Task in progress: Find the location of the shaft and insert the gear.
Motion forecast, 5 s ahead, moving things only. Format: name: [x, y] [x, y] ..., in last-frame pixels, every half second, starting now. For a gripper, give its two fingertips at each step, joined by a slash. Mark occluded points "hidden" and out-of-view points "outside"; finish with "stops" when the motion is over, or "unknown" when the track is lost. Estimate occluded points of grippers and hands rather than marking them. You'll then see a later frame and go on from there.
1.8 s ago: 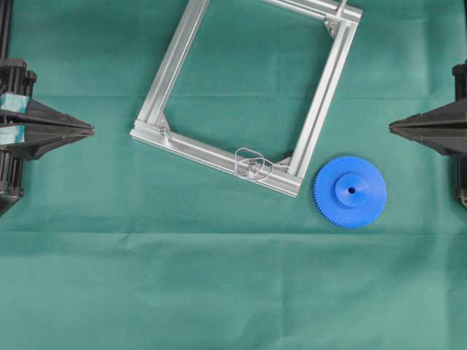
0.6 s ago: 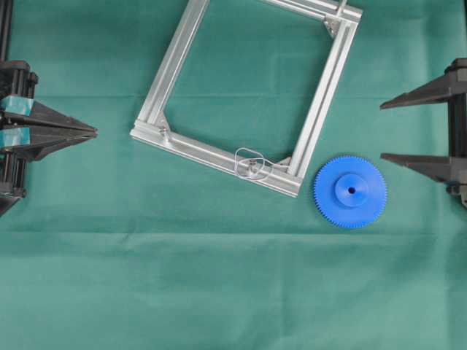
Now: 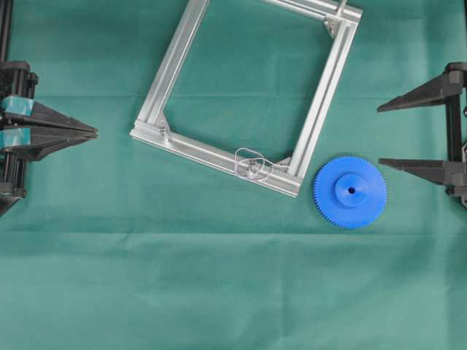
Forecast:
robot's right gripper: [372, 146]/[373, 83] [376, 160]/[380, 106] [389, 171]/[396, 122] [379, 177]/[385, 128] [360, 186]/[366, 138] [349, 194]/[355, 147] [339, 196]/[346, 150] [334, 198]/[343, 154] [331, 198]/[340, 155] [331, 202]/[341, 160] [331, 202]/[342, 161]

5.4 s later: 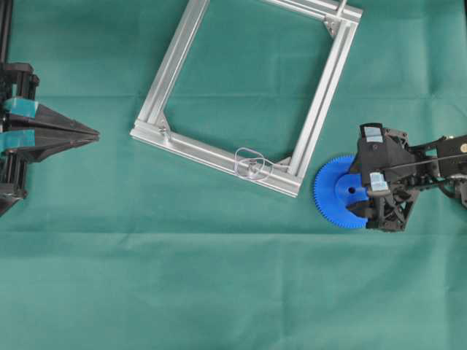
blue plastic gear: [350, 192] [350, 192] [342, 186] [335, 180] [322, 170] [289, 145] [275, 142] [267, 146] [258, 155] [249, 165] [240, 174]
robot's right gripper: [333, 199]/[342, 166] [333, 198]/[341, 166] [332, 194]/[340, 159] [331, 188]/[339, 151] [301, 172]/[310, 135] [264, 141]/[276, 104] [248, 133]/[260, 96] [243, 141]/[255, 105] [236, 156]/[246, 119] [233, 171]/[241, 133] [214, 169]/[221, 131]

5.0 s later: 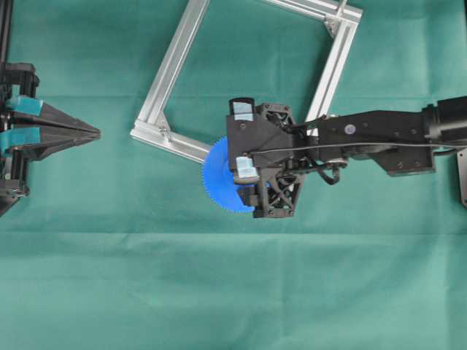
blue plastic gear: [241, 174] [240, 162] [245, 147] [248, 151] [250, 161] [252, 162] stops
robot's right gripper: [215, 169]/[222, 131] [212, 159]/[220, 121] [227, 134]/[239, 98] [226, 148]/[237, 111] [227, 158]/[236, 121] [231, 159]/[241, 122] [230, 159]/[240, 122] [230, 158]/[240, 122] [230, 159]/[240, 122] [231, 160]/[241, 124] [234, 163]/[244, 127]

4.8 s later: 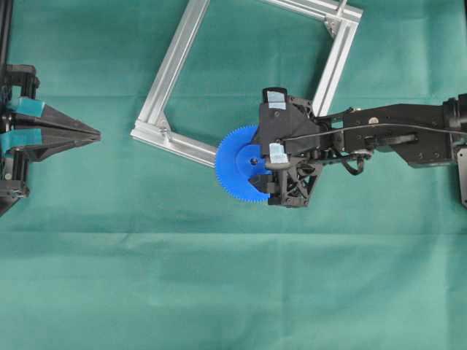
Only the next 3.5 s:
robot's right gripper: [233, 161]/[243, 125] [233, 164]/[243, 129] [228, 168]/[240, 124] [226, 165]/[238, 120] [233, 158]/[245, 110] [248, 159]/[259, 112] [277, 160]/[288, 112] [299, 160]/[309, 111]

